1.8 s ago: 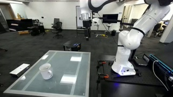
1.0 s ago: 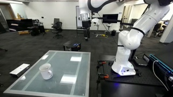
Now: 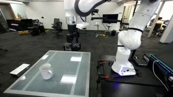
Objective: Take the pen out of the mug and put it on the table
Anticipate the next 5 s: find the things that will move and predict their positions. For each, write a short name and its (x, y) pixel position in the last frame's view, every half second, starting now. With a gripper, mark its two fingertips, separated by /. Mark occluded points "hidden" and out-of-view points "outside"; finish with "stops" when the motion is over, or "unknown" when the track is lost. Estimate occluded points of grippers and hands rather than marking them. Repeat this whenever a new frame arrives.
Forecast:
gripper: (76, 43)/(71, 47) (68, 48)/(61, 52) (61, 51)/(53, 55) (60, 53)/(51, 57) (60, 54)/(52, 58) (58, 55)/(50, 60) (54, 57)/(46, 61) (52, 59)/(44, 64) (51, 62)/(44, 66) (50, 64)/(44, 68) (49, 66)/(44, 69)

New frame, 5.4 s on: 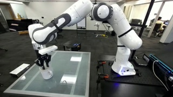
pen with green cap: (45, 72) (45, 72) (45, 72) (45, 72) (45, 72) (45, 70) (45, 65) (51, 55) (57, 50) hidden hidden
gripper: (48, 67)/(44, 69) (46, 67)/(44, 68) (46, 67)/(44, 68) (47, 67)/(45, 69) (47, 68)/(45, 69) (46, 67)/(44, 68) (47, 60)/(46, 61) (53, 50)/(52, 51) (59, 45)/(58, 45) (65, 46)/(64, 46) (70, 50)/(69, 50)

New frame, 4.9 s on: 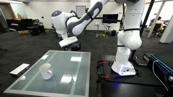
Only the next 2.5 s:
gripper: (69, 49)/(68, 49) (70, 52)/(69, 53) (70, 55)/(69, 55) (71, 58)/(70, 58) (72, 59)/(69, 60) (73, 55)/(65, 56)

